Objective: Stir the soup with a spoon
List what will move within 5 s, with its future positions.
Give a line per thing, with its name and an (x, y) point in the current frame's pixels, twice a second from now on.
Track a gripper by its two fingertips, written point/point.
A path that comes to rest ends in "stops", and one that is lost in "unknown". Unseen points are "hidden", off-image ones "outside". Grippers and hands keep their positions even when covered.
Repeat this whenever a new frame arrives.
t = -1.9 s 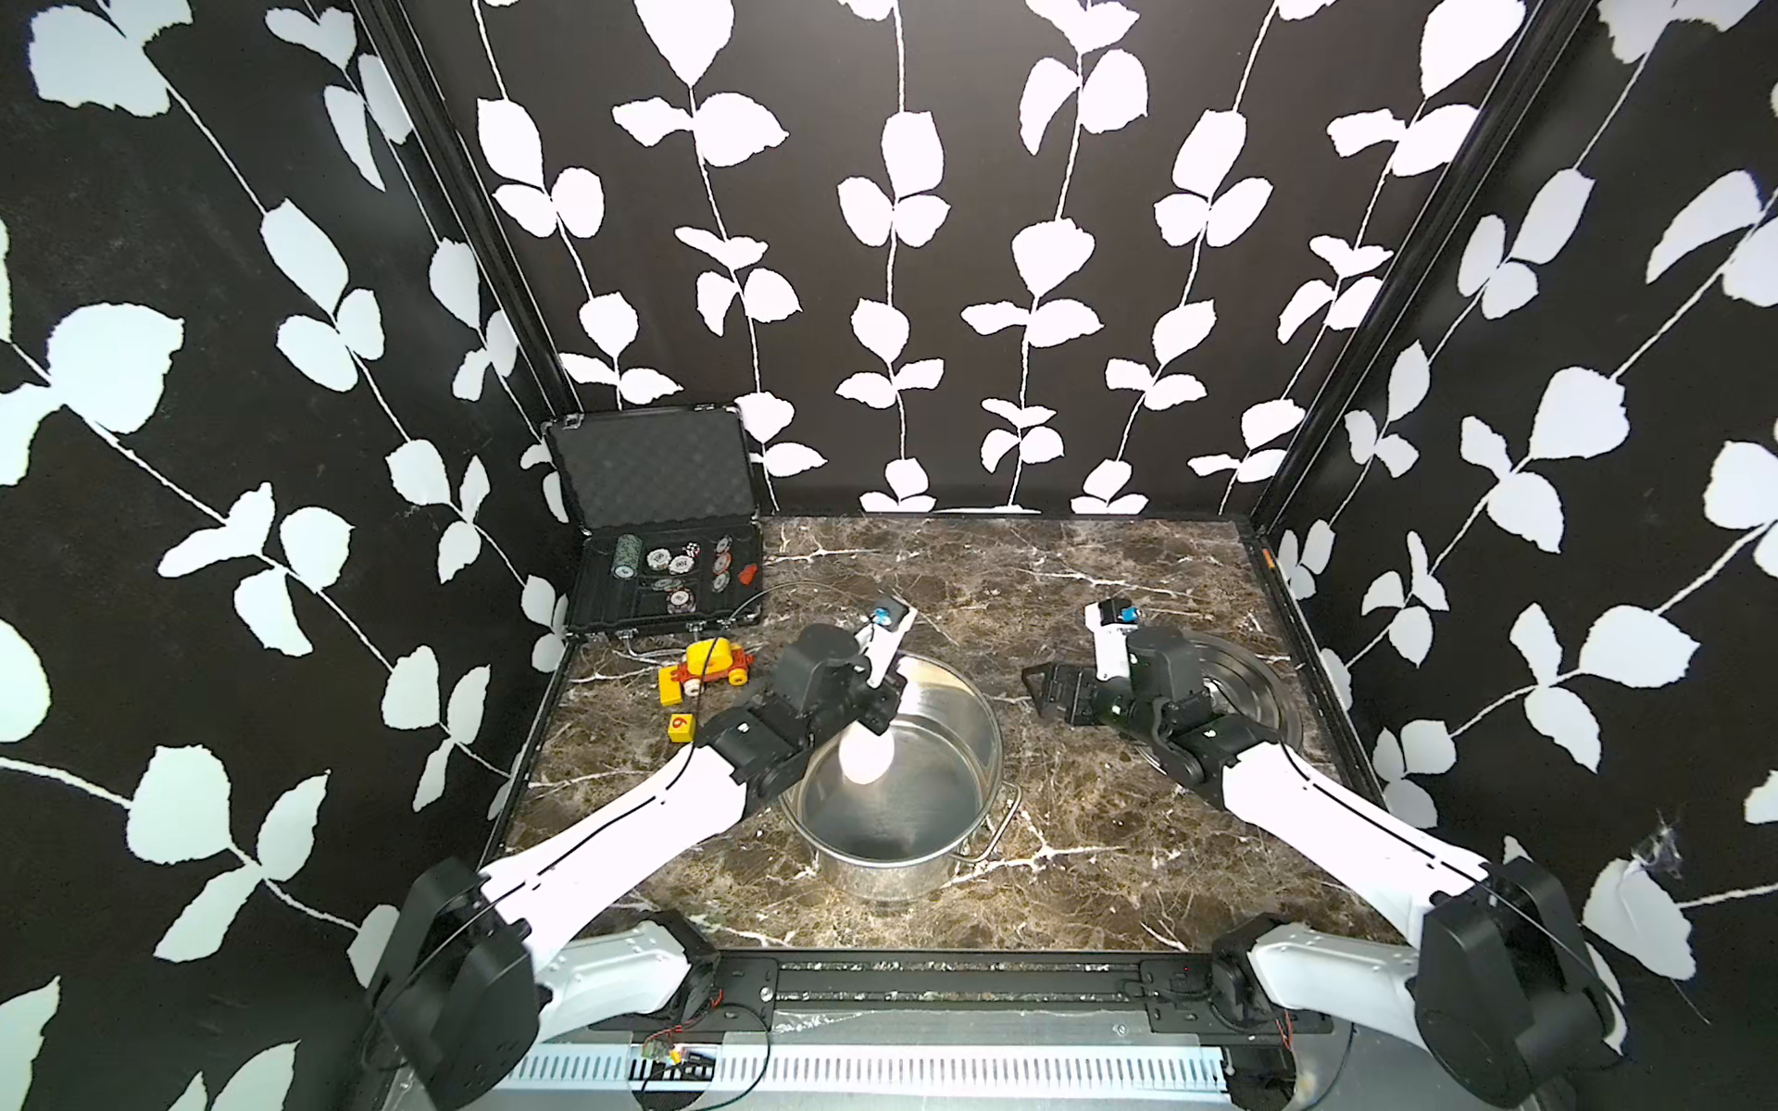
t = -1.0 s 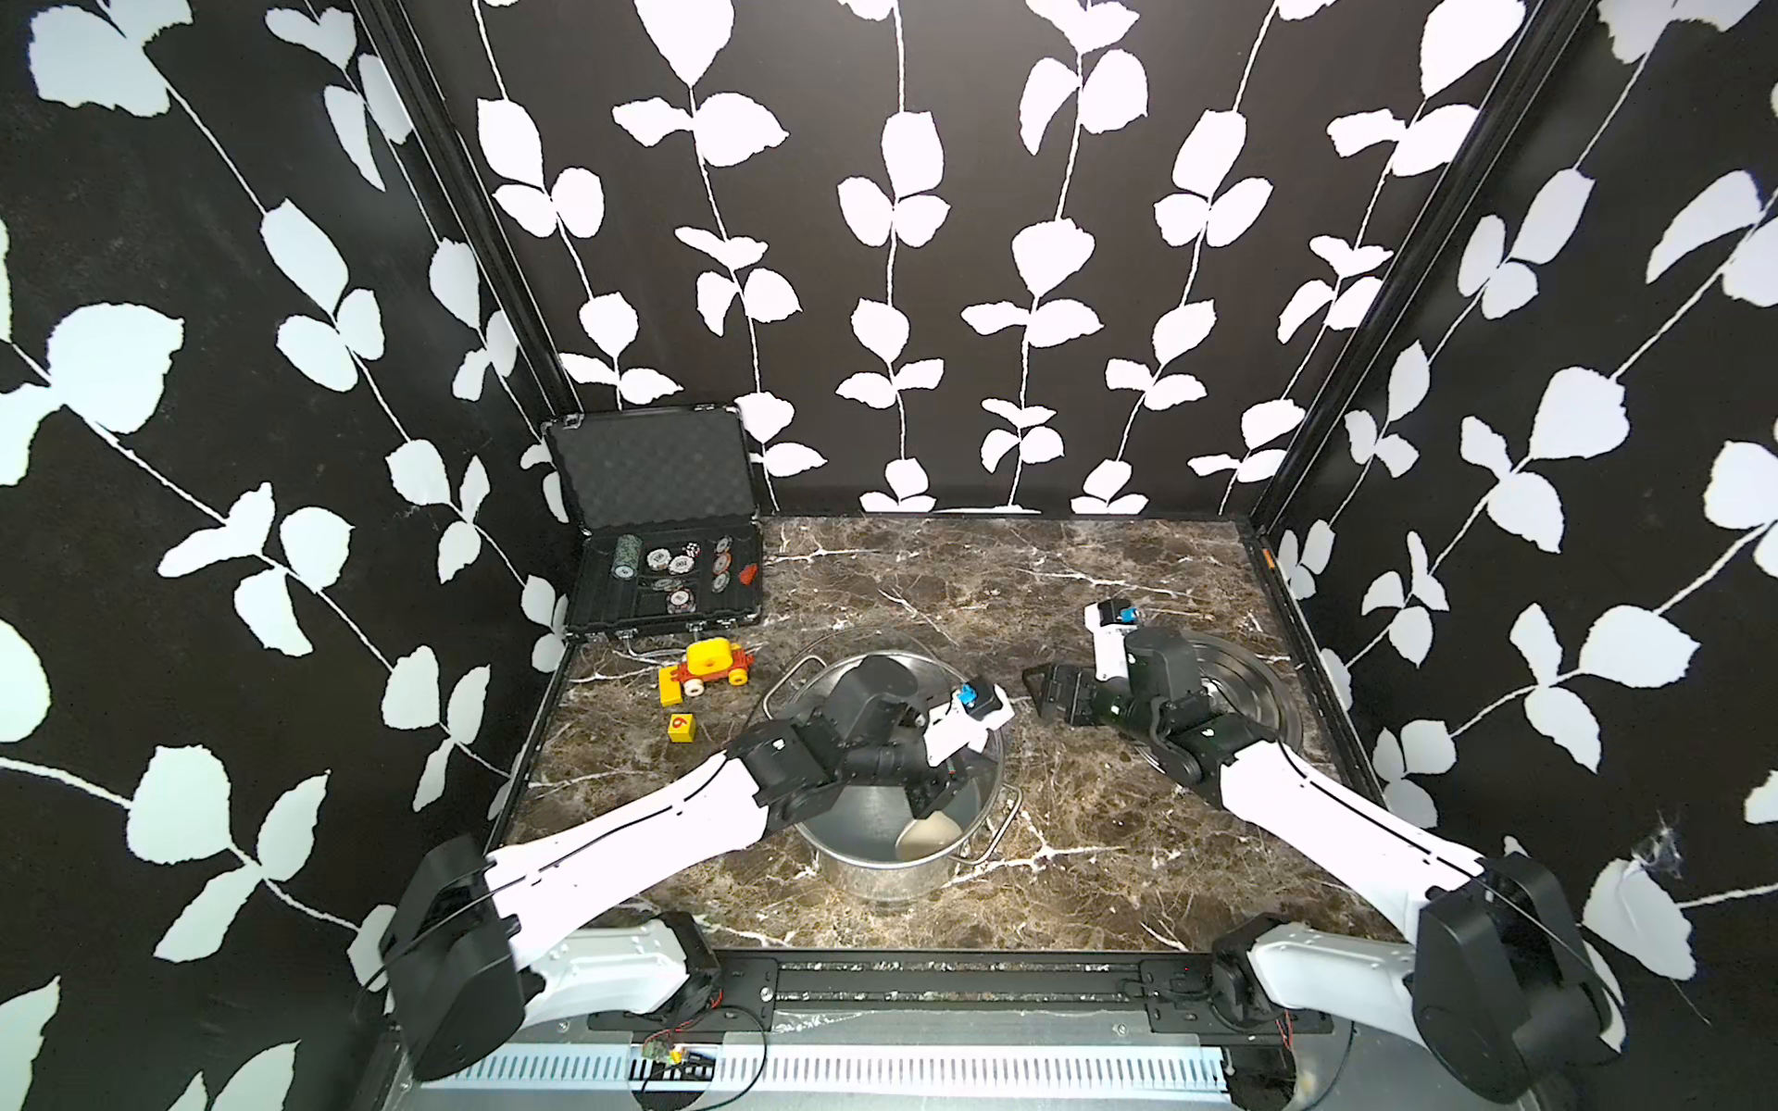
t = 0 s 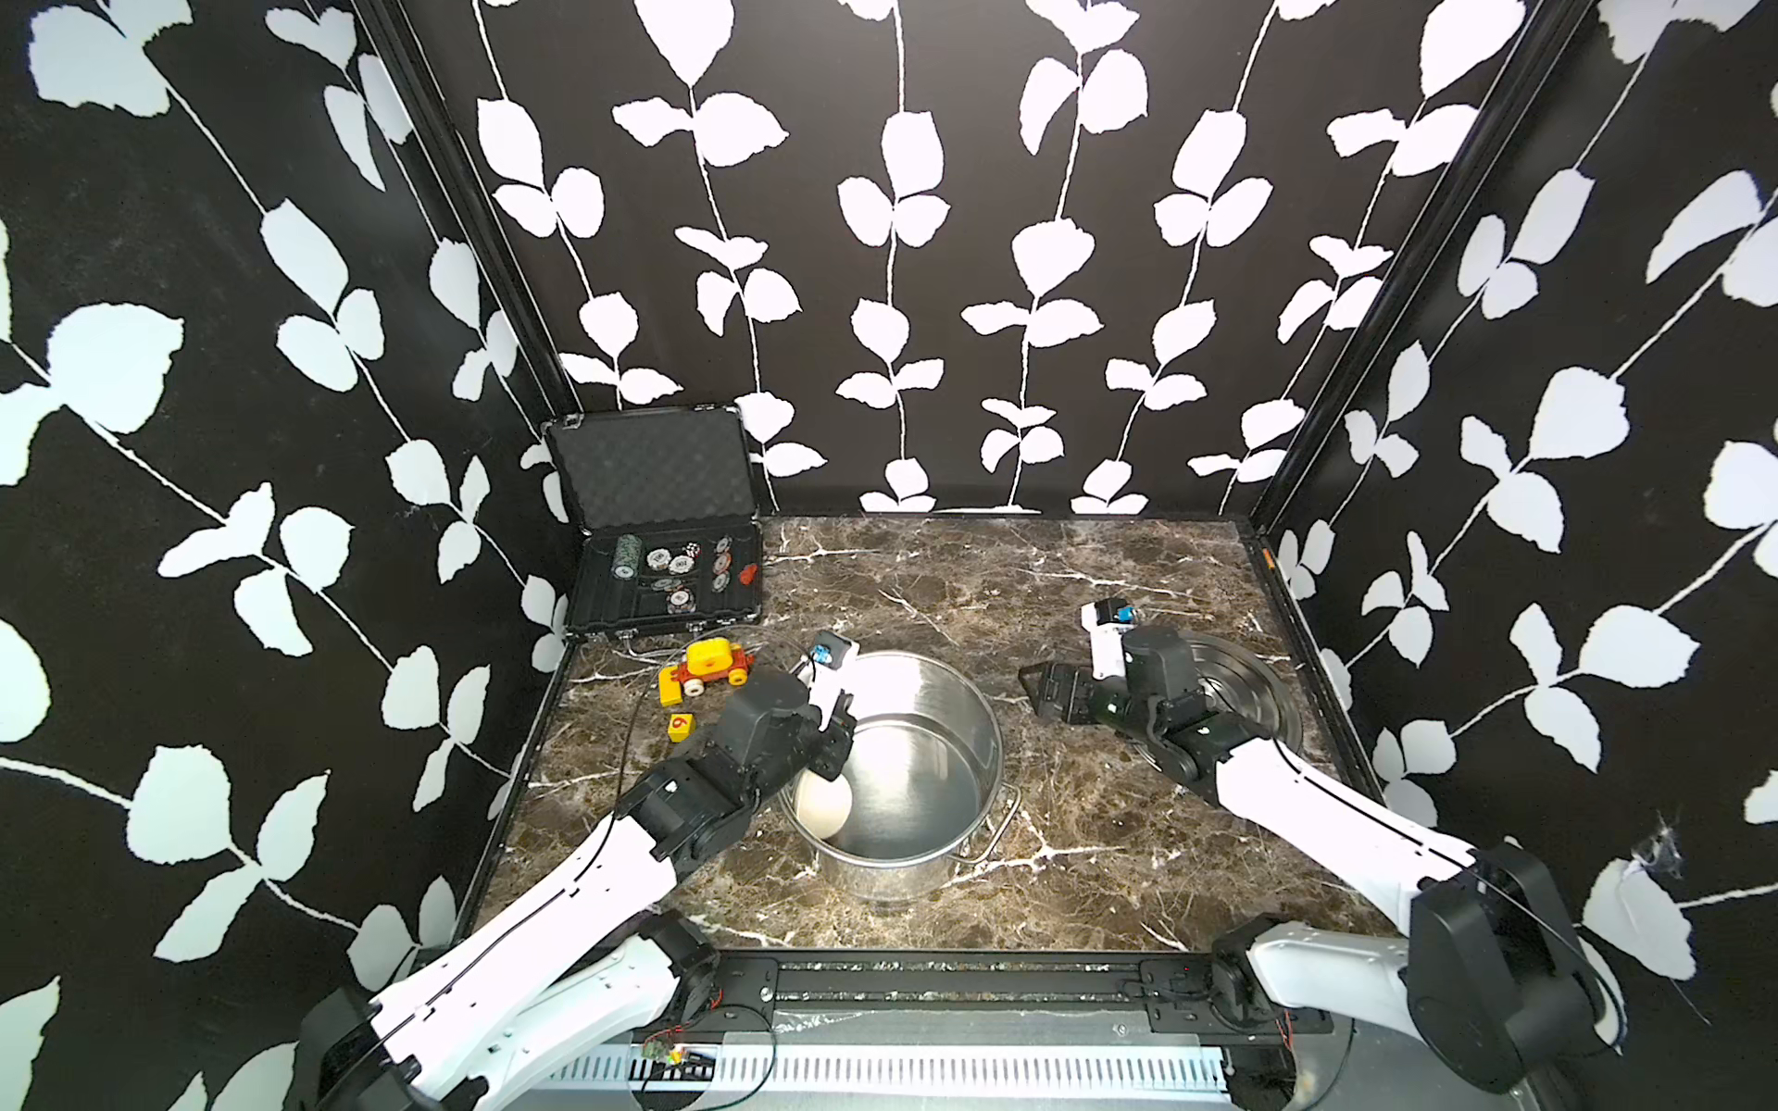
white ladle spoon: (825, 775) (851, 736) (927, 747) (941, 799) (881, 819) (826, 777) (864, 735) (929, 753) (894, 798) (854, 821) (823, 768)
robot's left gripper: (844, 694)/(848, 696) (865, 646)/(868, 647) (963, 653)/(966, 656) (1007, 753)/(1008, 756) (928, 766)/(931, 769) (843, 697)/(846, 699) (890, 655)/(893, 657) (986, 686)/(988, 689) (978, 763)/(980, 767) (895, 756)/(898, 759) (834, 688)/(837, 690)

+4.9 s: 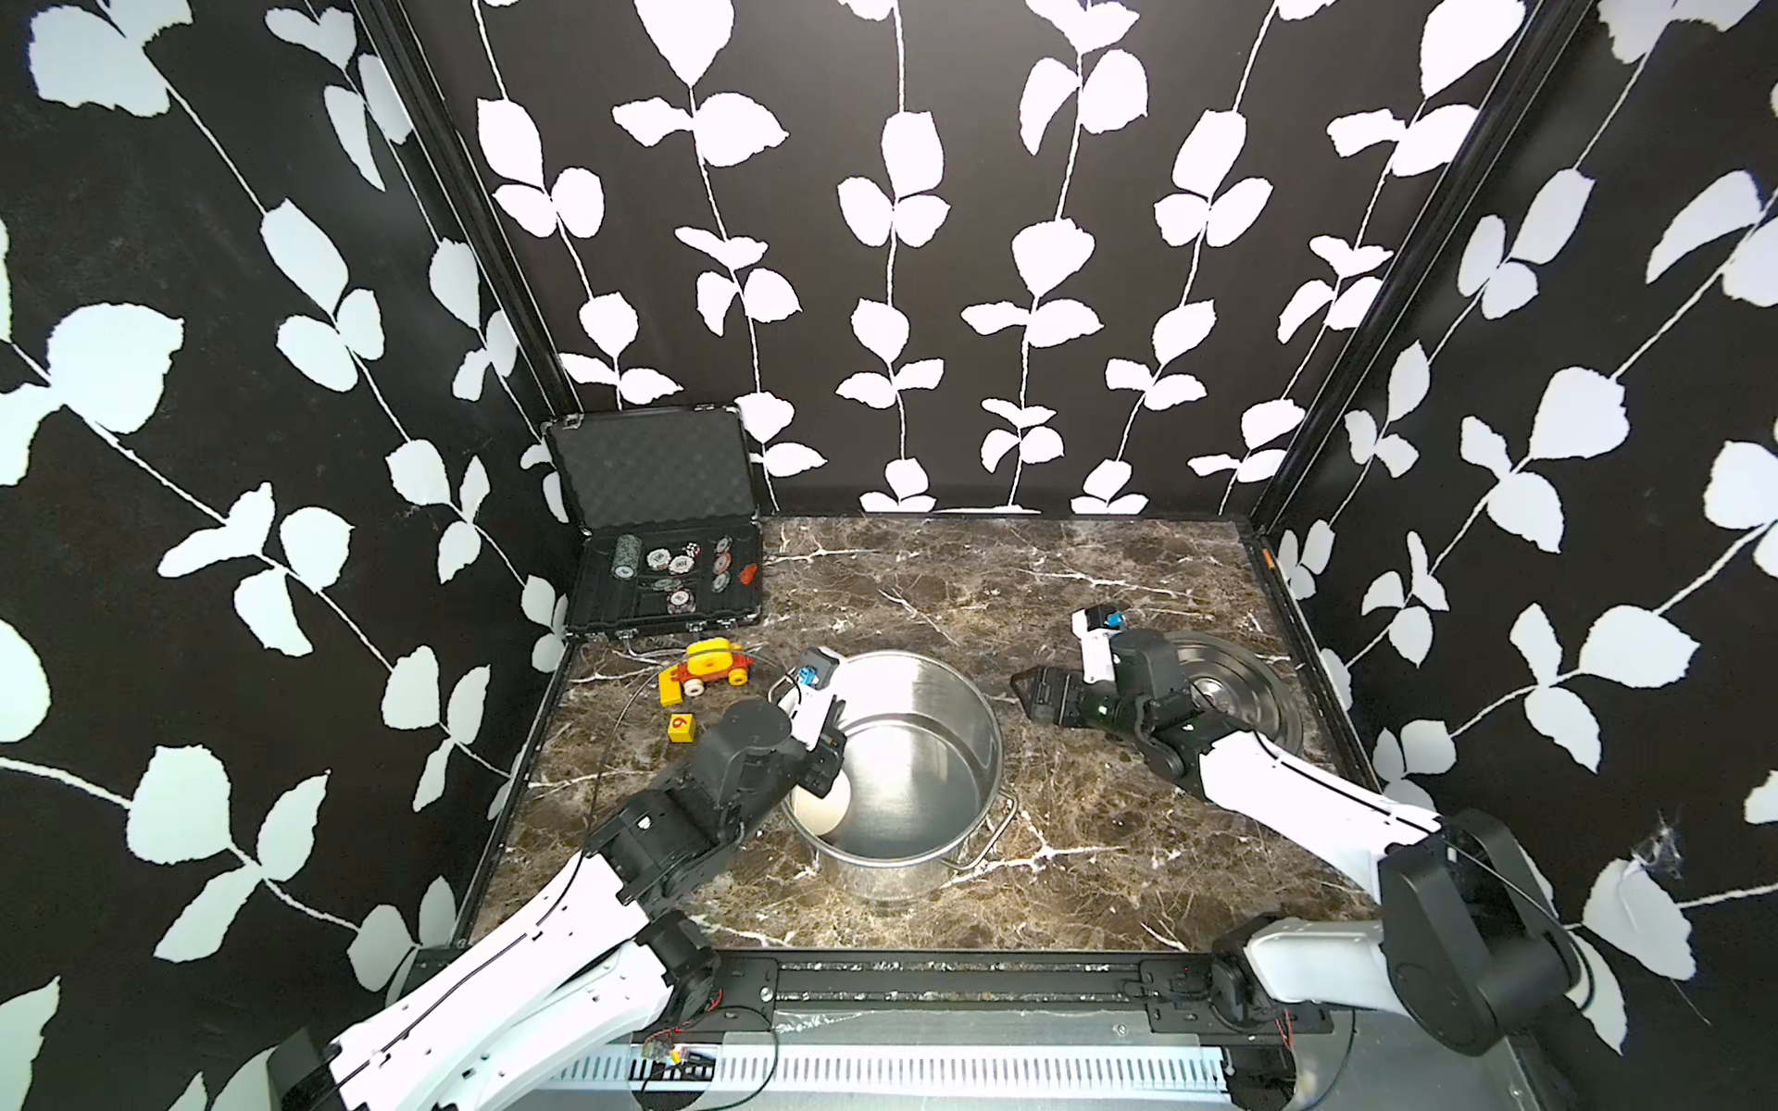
white ladle spoon: (819, 778) (839, 730) (906, 764) (928, 799) (880, 805) (871, 760) (879, 727) (927, 763) (893, 802) (844, 762) (878, 733)
robot's left gripper: (837, 700)/(840, 702) (858, 651)/(861, 652) (964, 667)/(966, 670) (983, 748)/(985, 752) (902, 752)/(905, 756) (839, 683)/(842, 684) (907, 642)/(910, 644) (995, 701)/(997, 704) (940, 747)/(943, 750) (851, 689)/(854, 691) (901, 654)/(905, 657)

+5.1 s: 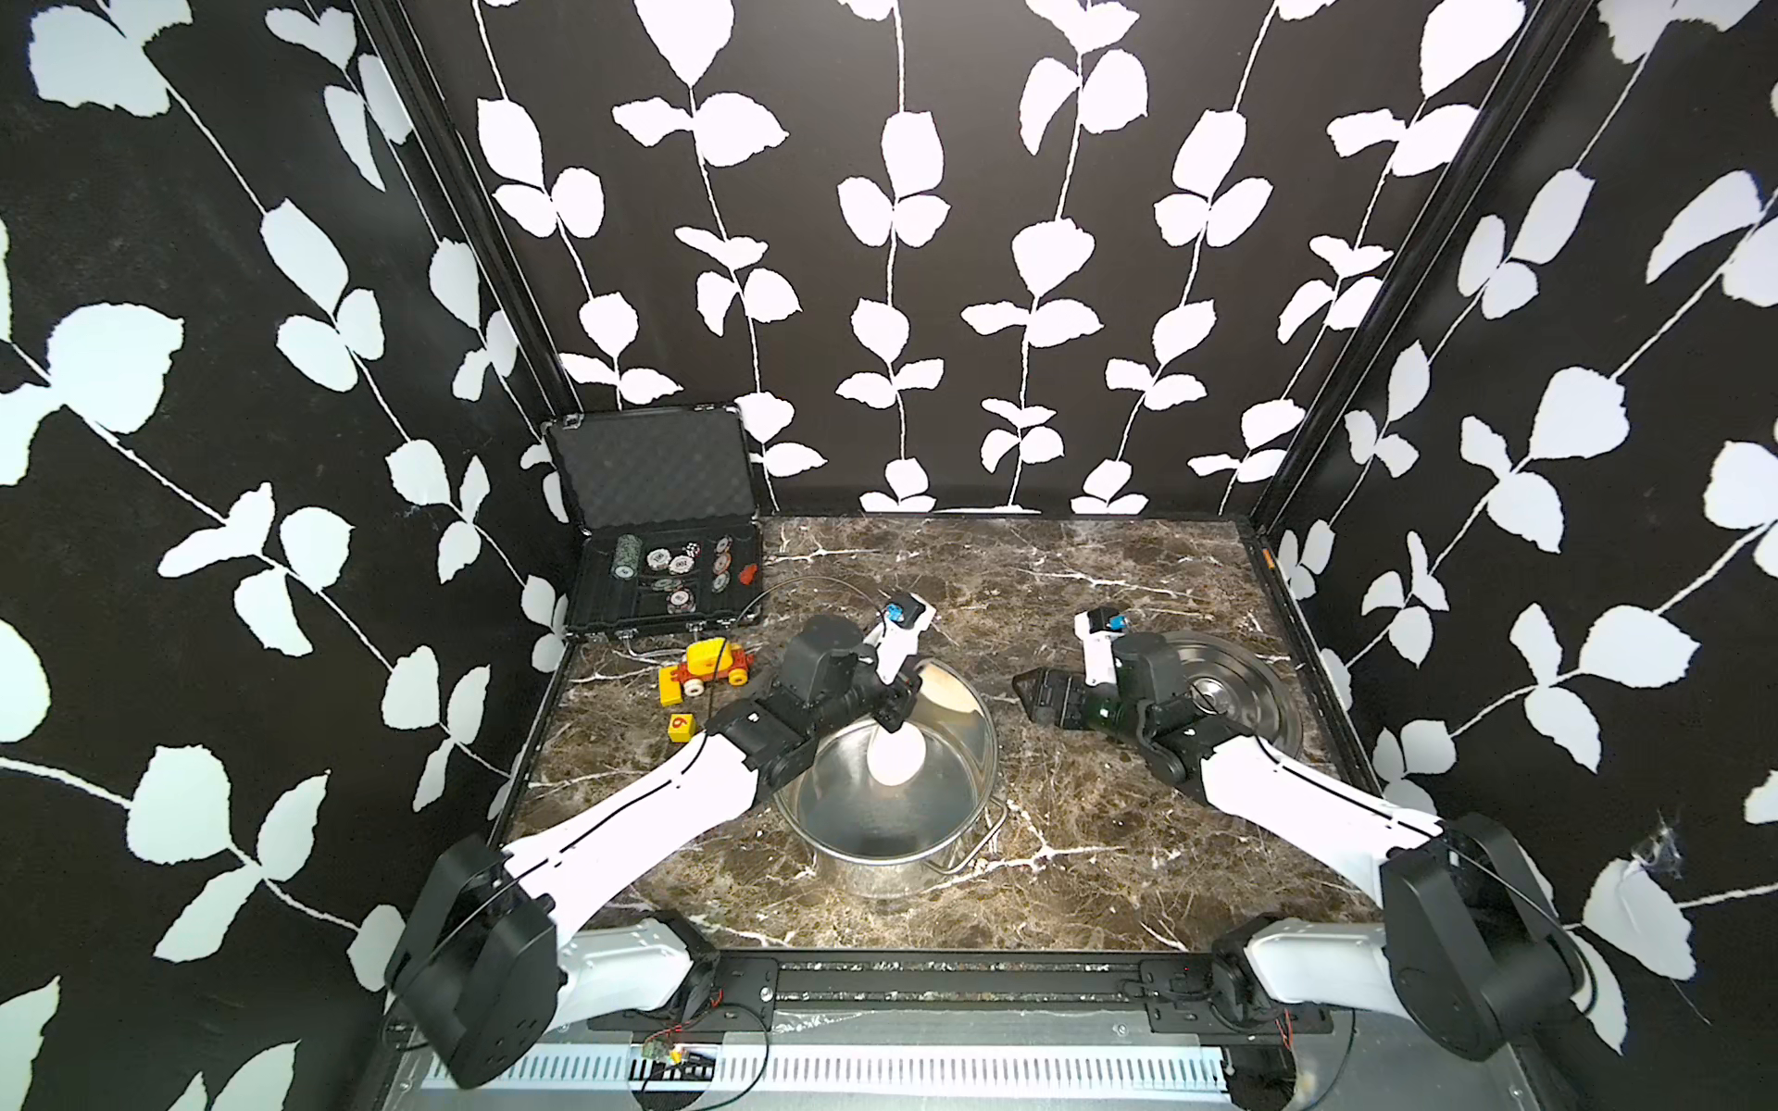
white ladle spoon: (895, 728) (950, 767) (887, 803) (835, 758) (869, 723) (933, 727) (911, 761) (874, 784) (835, 746) (896, 730) (942, 766)
robot's left gripper: (926, 656)/(929, 659) (997, 706)/(999, 710) (933, 752)/(935, 756) (851, 682)/(854, 684) (883, 640)/(886, 641) (960, 649)/(962, 651) (972, 699)/(974, 702) (892, 711)/(895, 714) (854, 664)/(857, 665) (928, 635)/(930, 637) (1003, 700)/(1004, 703)

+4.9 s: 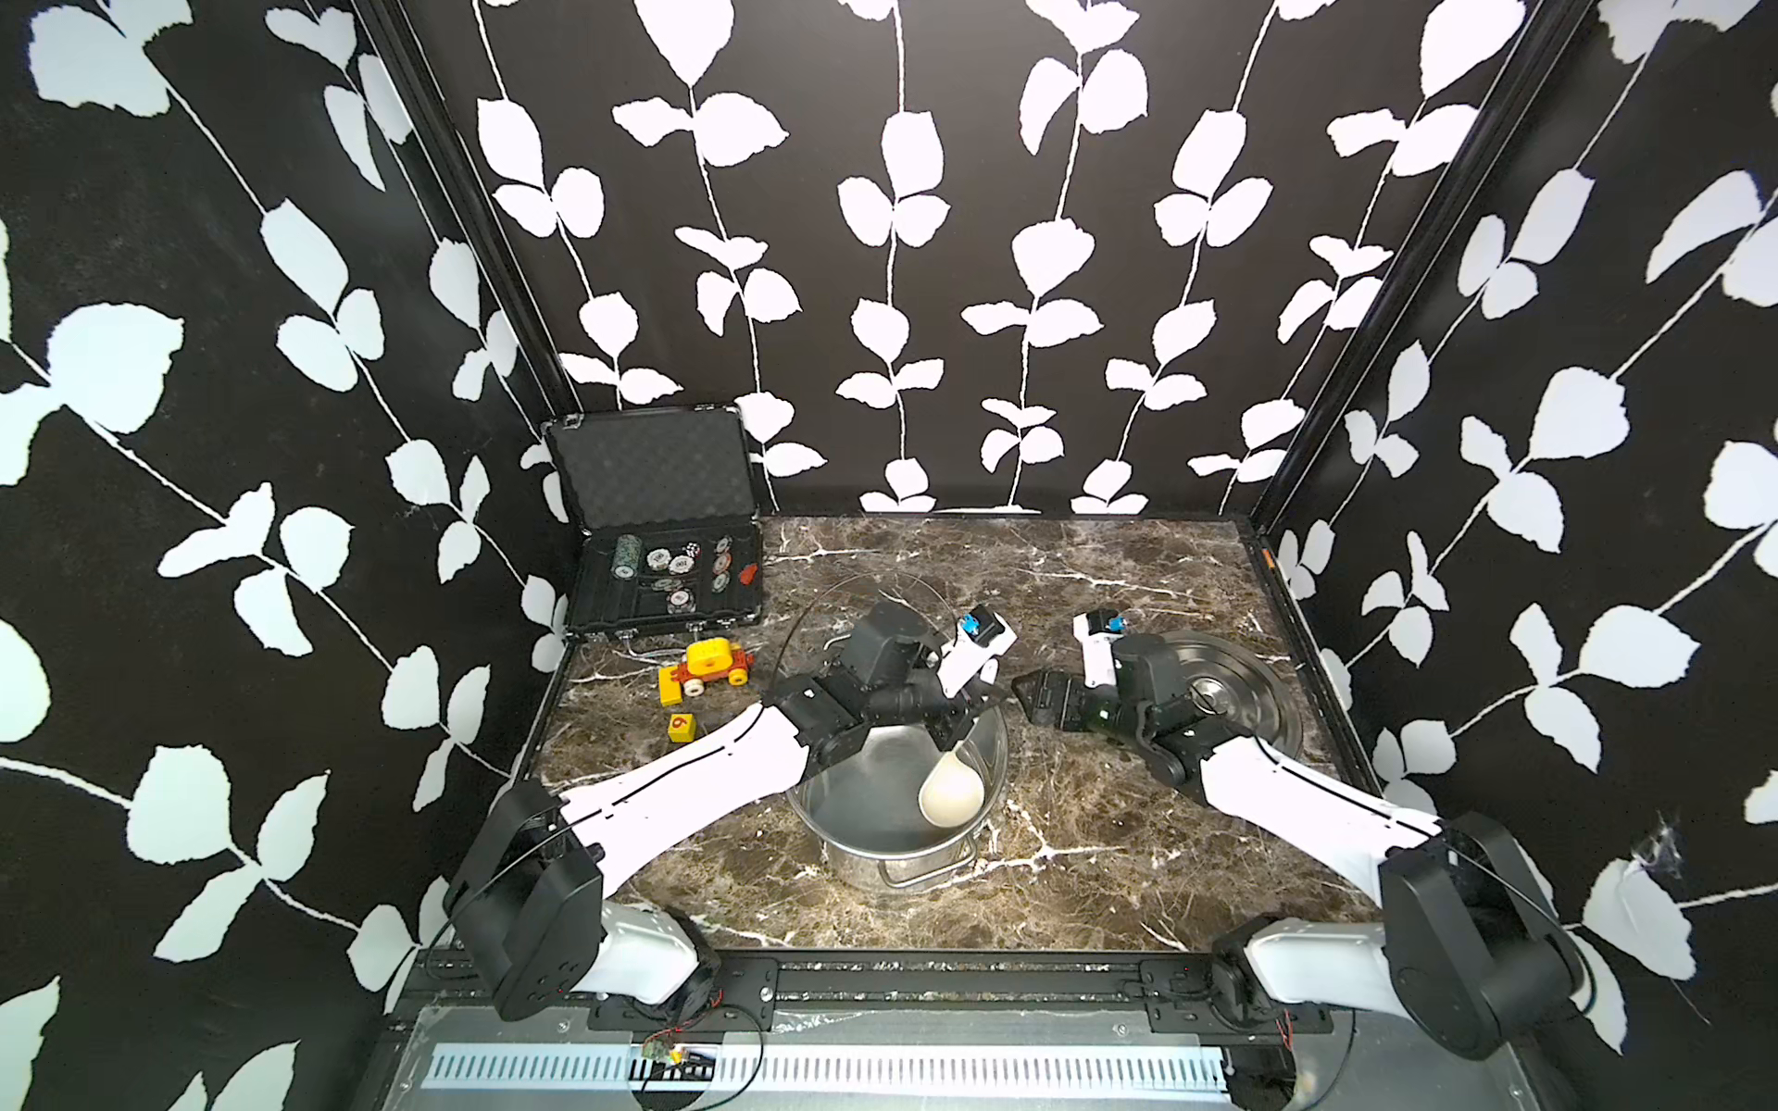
white ladle spoon: (953, 761) (897, 785) (851, 774) (856, 730) (918, 727) (947, 768) (888, 789) (861, 765) (903, 711) (934, 669) (940, 658)
robot's left gripper: (1001, 688)/(1003, 691) (953, 739)/(955, 743) (874, 703)/(877, 705) (870, 647)/(873, 649) (950, 644)/(952, 646) (1004, 704)/(1005, 707) (937, 734)/(938, 738) (920, 711)/(922, 714) (940, 707)/(940, 712) (975, 744)/(974, 747) (980, 738)/(979, 740)
robot's right gripper: (1014, 683)/(1063, 688) (1013, 685)/(1062, 690) (1011, 685)/(1060, 690) (1012, 685)/(1061, 691) (1012, 686)/(1061, 692) (1013, 687)/(1061, 692) (1012, 686)/(1061, 692) (1021, 679)/(1071, 682) (1013, 643)/(1036, 644) (929, 665)/(935, 673) (917, 670)/(917, 671)

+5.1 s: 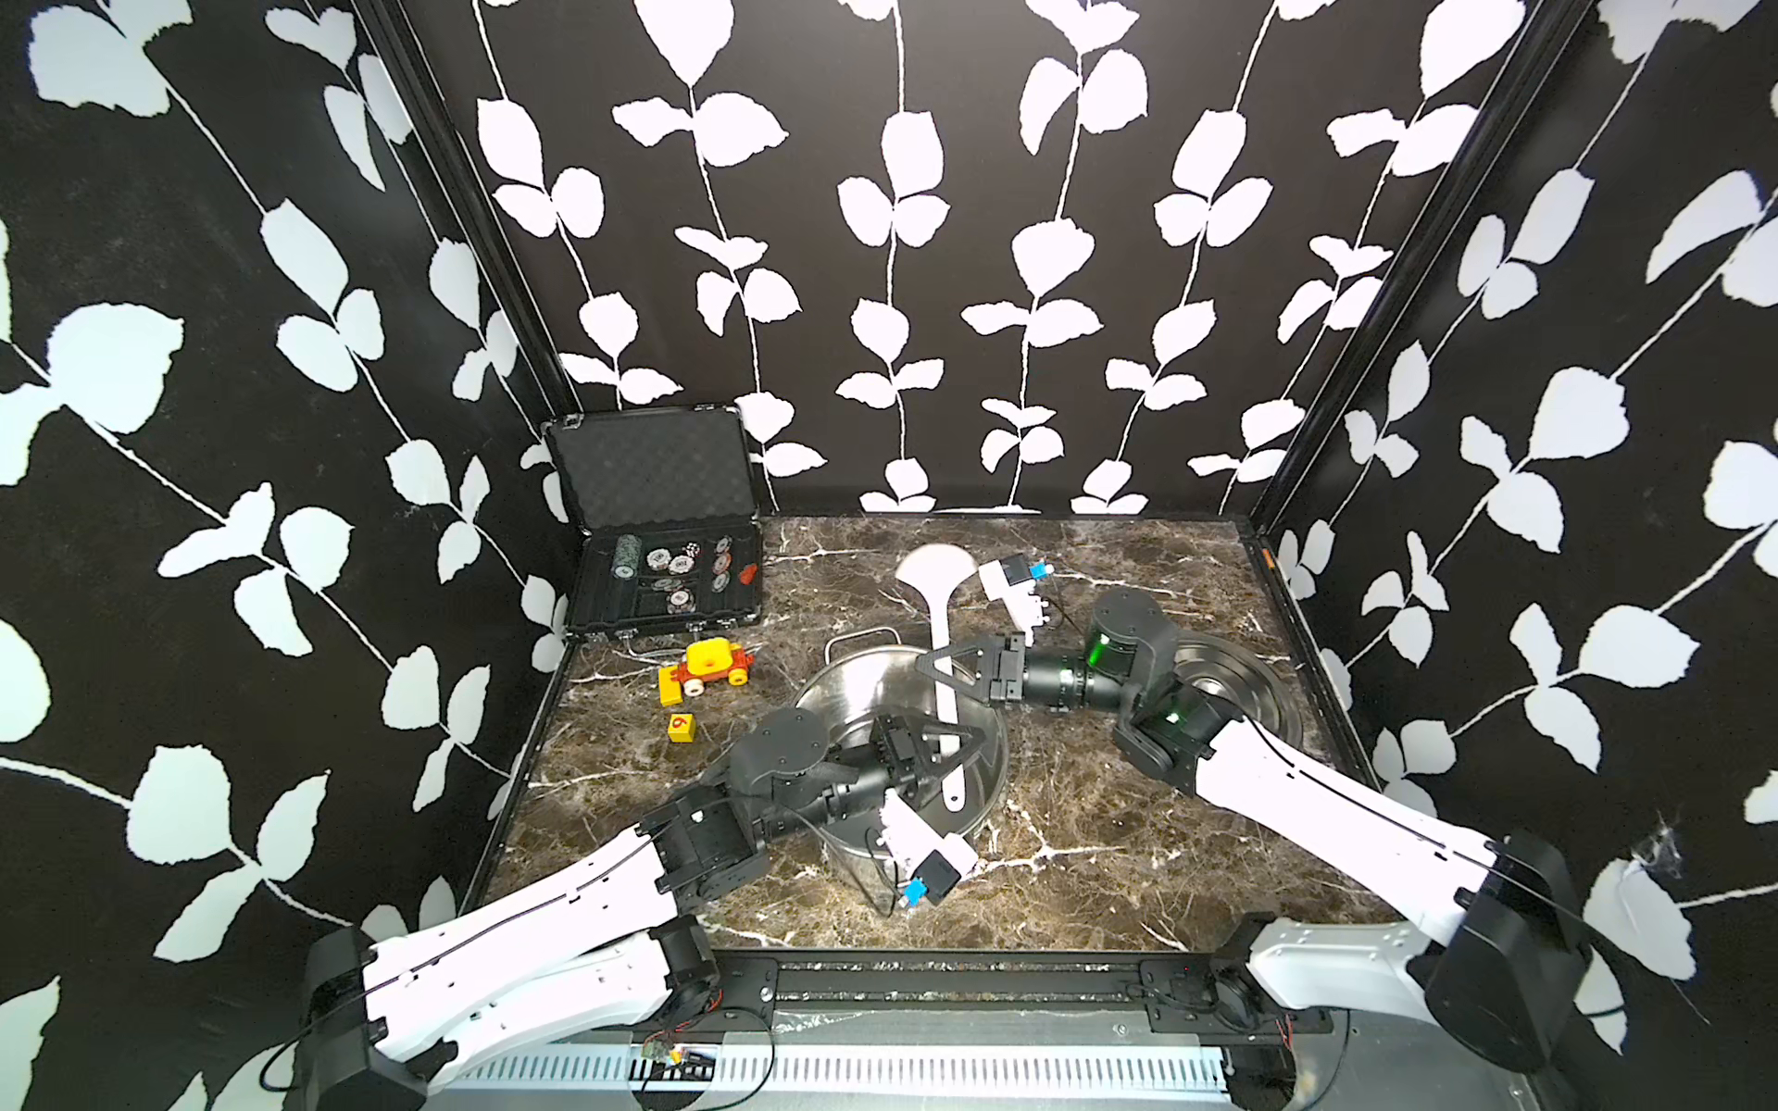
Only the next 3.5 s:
white ladle spoon: (942, 655) (1089, 611) (1062, 701) (1043, 721) stops
robot's left gripper: (982, 735)/(977, 746) (895, 567)/(942, 641) (657, 614)/(738, 606) (629, 680)/(703, 658) (629, 679)/(701, 660) (669, 671)/(737, 669) stops
robot's right gripper: (920, 666)/(921, 667) (1062, 622)/(1063, 622) (1039, 717)/(1040, 718) (1024, 727)/(1029, 730) (1059, 715)/(1090, 723) (1146, 664)/(1218, 662) (1141, 687)/(1207, 687) (1139, 665)/(1203, 665)

